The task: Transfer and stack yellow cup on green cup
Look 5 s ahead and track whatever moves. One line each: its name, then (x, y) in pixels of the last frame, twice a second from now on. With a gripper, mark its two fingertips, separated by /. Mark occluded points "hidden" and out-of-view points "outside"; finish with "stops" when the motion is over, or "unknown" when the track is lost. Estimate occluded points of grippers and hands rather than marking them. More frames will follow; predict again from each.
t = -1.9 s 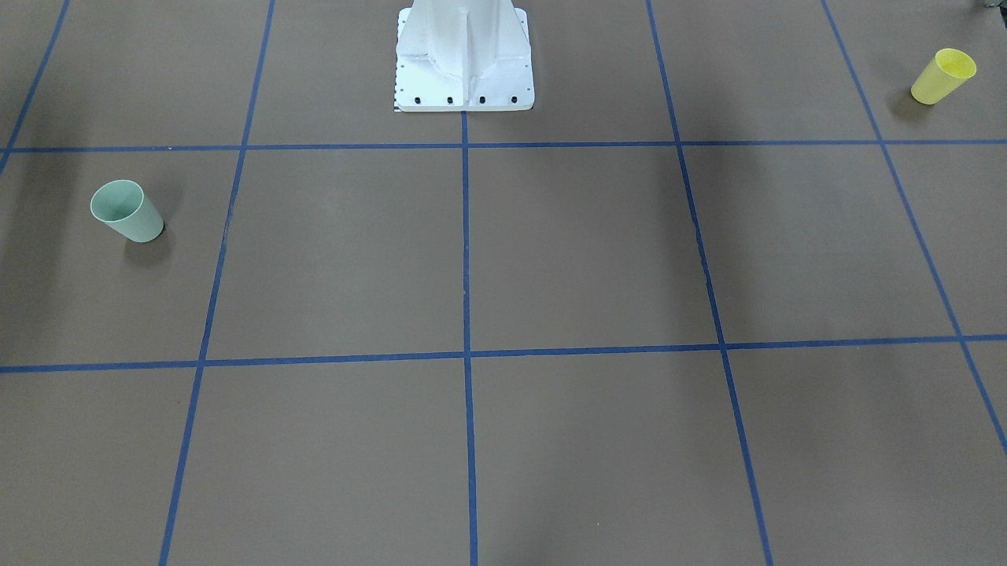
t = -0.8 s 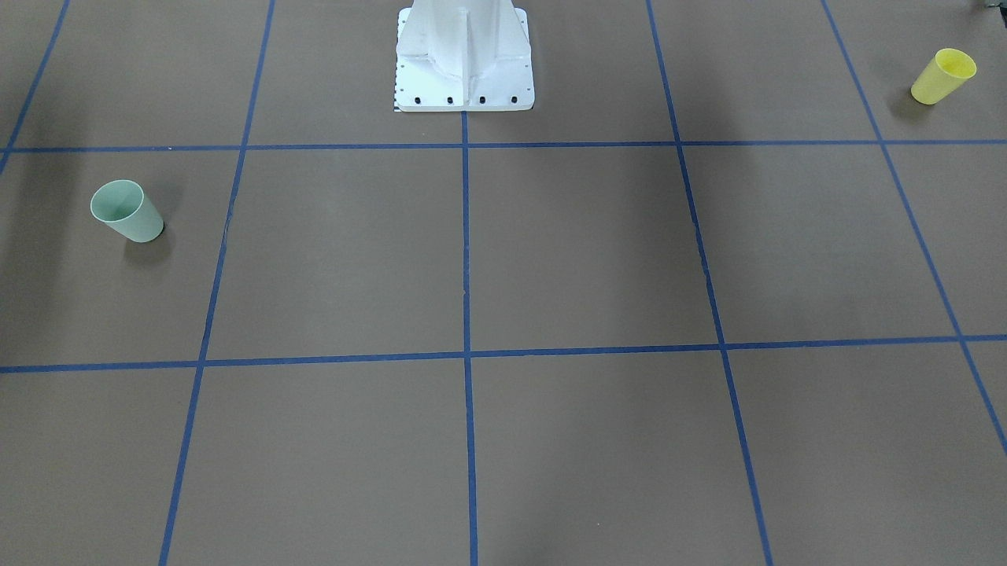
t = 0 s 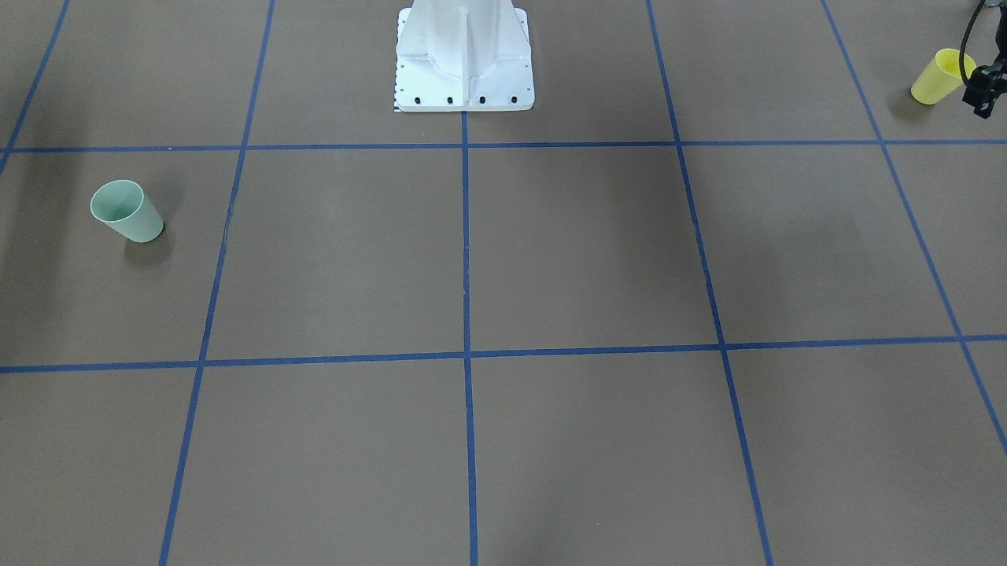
robot's left gripper: outside/(981, 115) (978, 72)/(942, 115) (953, 49)/(934, 97) (965, 33)/(959, 83) (945, 37)/(949, 82) (914, 55)/(923, 96) (926, 61)/(940, 99) (926, 63)/(939, 100) (926, 60)/(940, 96) (934, 58)/(948, 92) (953, 59)/(965, 84)

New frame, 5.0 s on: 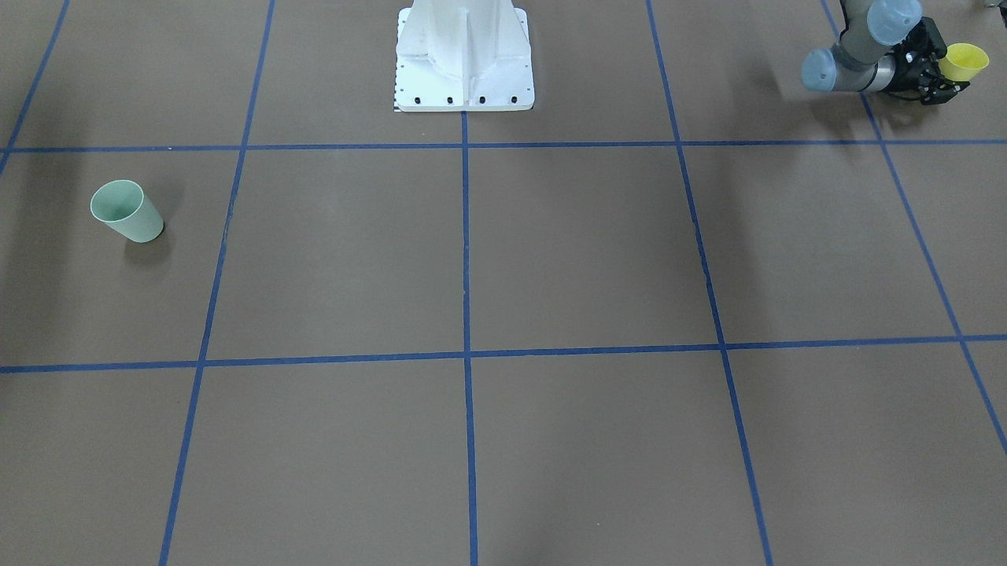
yellow cup: (955, 69) hidden hidden hidden (980, 19) (920, 40) (860, 61) (826, 113) (795, 168) (763, 223) (701, 233)
robot's left gripper: (952, 59)/(964, 85) outside outside outside outside/(978, 32) (907, 17)/(907, 53) (849, 51)/(849, 87) (826, 103)/(821, 140) (824, 158)/(809, 195) (781, 223)/(752, 251) (690, 287)/(648, 294)

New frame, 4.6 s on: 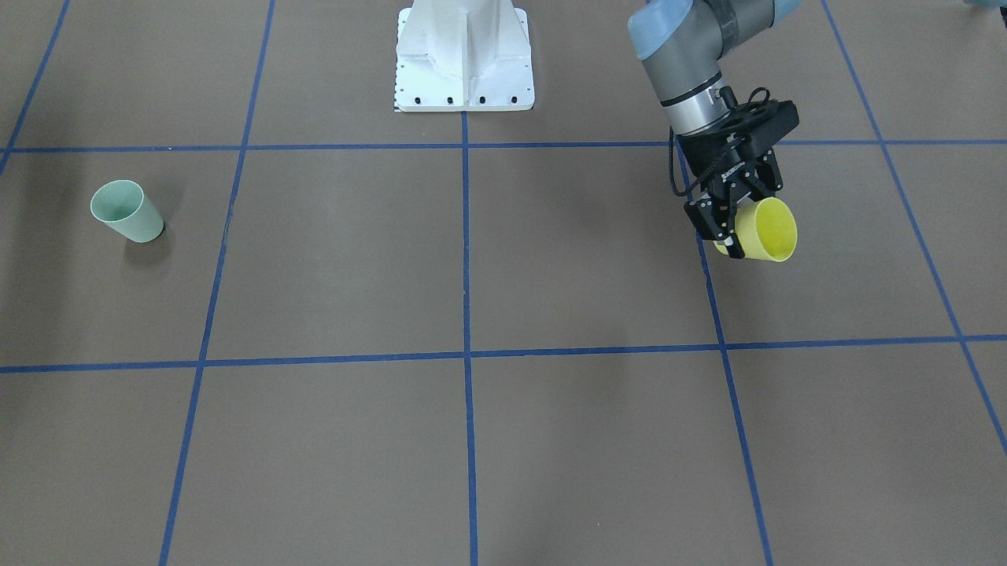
yellow cup: (758, 231) (690, 234) (622, 236) (554, 239) (522, 220) (492, 203) (461, 191) (430, 179) (409, 174) stops
robot's left gripper: (768, 233)/(736, 259) (678, 291)/(635, 295) (606, 286)/(563, 273) (561, 261)/(523, 238) (535, 242)/(499, 214) (498, 226)/(466, 195) (462, 224)/(432, 192) (433, 206)/(407, 170) (406, 200)/(381, 162) stops
robot's right gripper: outside outside outside outside (130, 260)/(66, 284) (265, 234)/(205, 262) (352, 201)/(297, 231) (395, 197)/(340, 224) (406, 194)/(352, 219) (399, 187)/(348, 210) (393, 187)/(351, 205)

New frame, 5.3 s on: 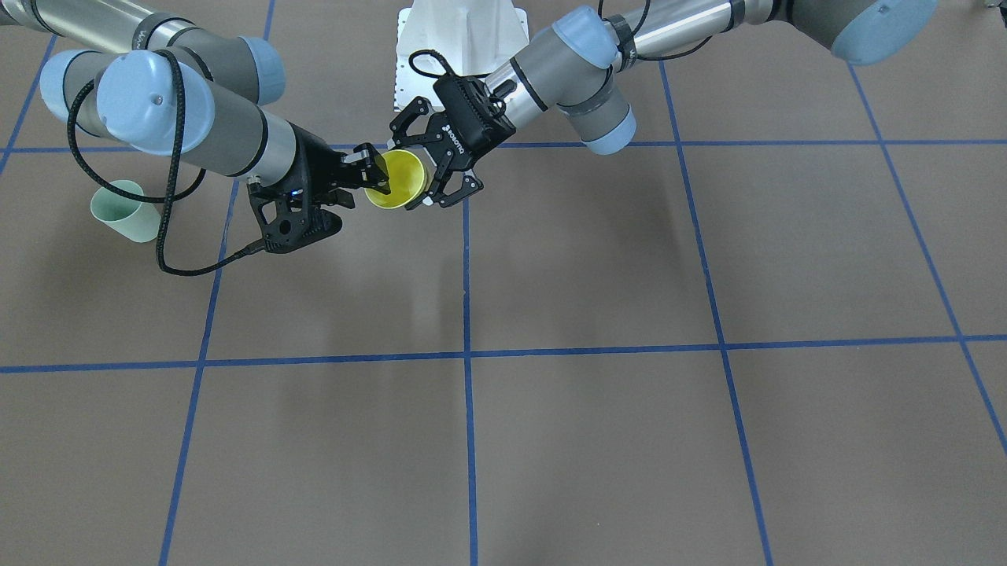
yellow cup: (403, 174) (402, 173) (402, 172) (401, 171) (400, 171) (400, 170) (399, 170) (397, 171) (393, 174) (367, 193) (329, 220)
robot's right gripper: (389, 189)/(355, 203) (382, 191)/(361, 200) (383, 191)/(363, 199) (382, 190)/(365, 198) (381, 189)/(366, 196) (378, 190)/(367, 195) (375, 190)/(369, 193) (373, 190)/(371, 191) (371, 191)/(369, 192) (364, 193)/(362, 194) (306, 232)/(304, 232)

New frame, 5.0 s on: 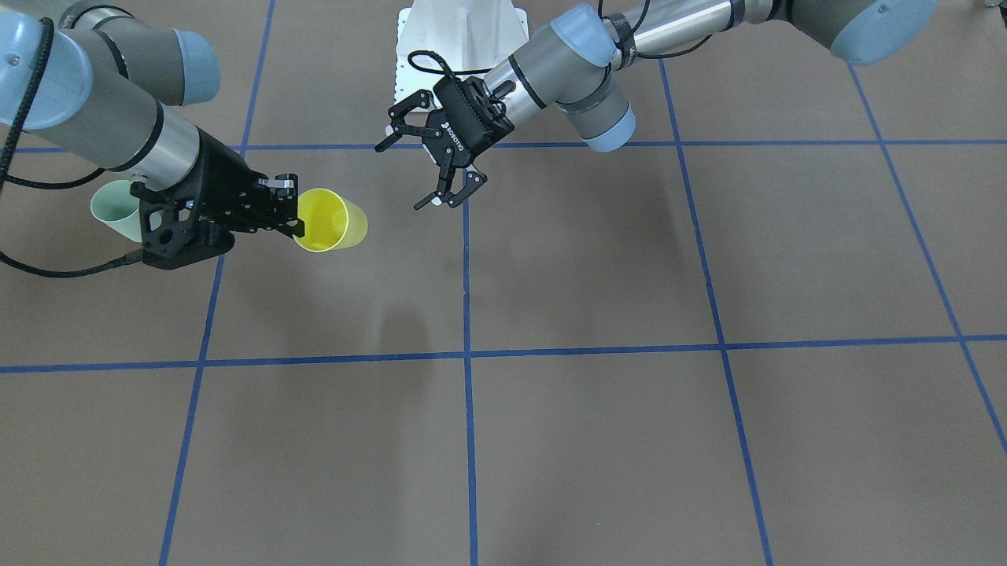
yellow cup: (330, 220) (260, 217) (190, 214) (131, 210) (113, 202) (95, 194) (94, 190) (99, 187) (101, 190) (103, 192) (109, 196)
robot's left gripper: (414, 205)/(379, 152) (451, 245)/(407, 200) (550, 315)/(494, 280) (689, 360)/(625, 329) (799, 383)/(729, 350) (814, 386)/(744, 352) (816, 386)/(746, 353) stops
robot's right gripper: (307, 231)/(305, 231) (220, 259)/(217, 260) (146, 242)/(143, 242) (92, 209)/(89, 210) (55, 189)/(53, 189) (54, 195)/(51, 196) (61, 194)/(59, 195) (67, 191)/(64, 192) (67, 197)/(65, 197) (67, 200)/(65, 201) (82, 198)/(72, 200)

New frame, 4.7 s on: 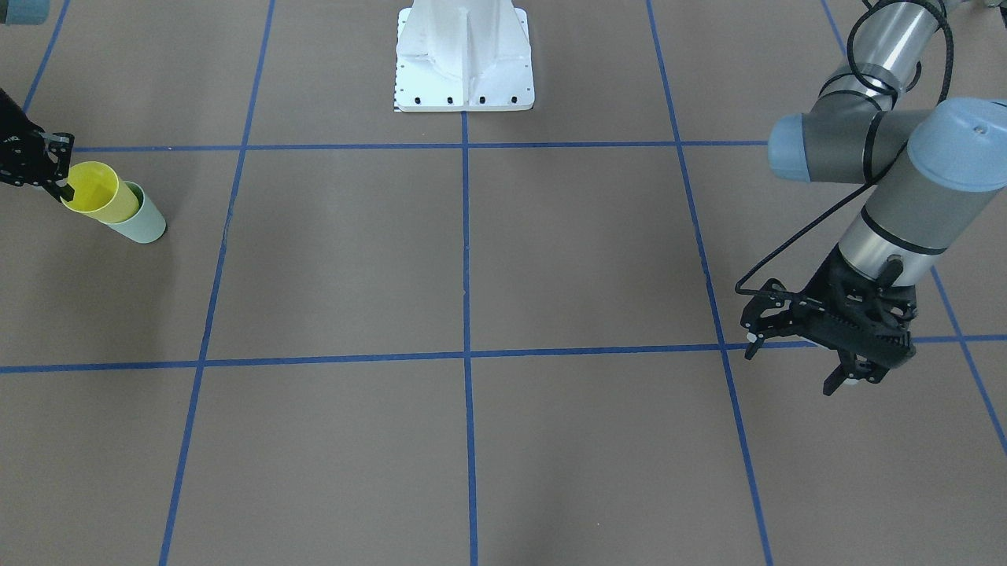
yellow cup: (104, 193) (113, 198) (122, 203) stops
robot's left gripper: (821, 388)/(750, 355) (826, 390)/(754, 357) (900, 399)/(826, 365) outside outside outside outside outside outside outside outside
robot's right gripper: (71, 200)/(68, 200) (94, 195)/(64, 201) (100, 184)/(38, 196) (74, 182)/(14, 193) (5, 199)/outside outside outside outside outside stops

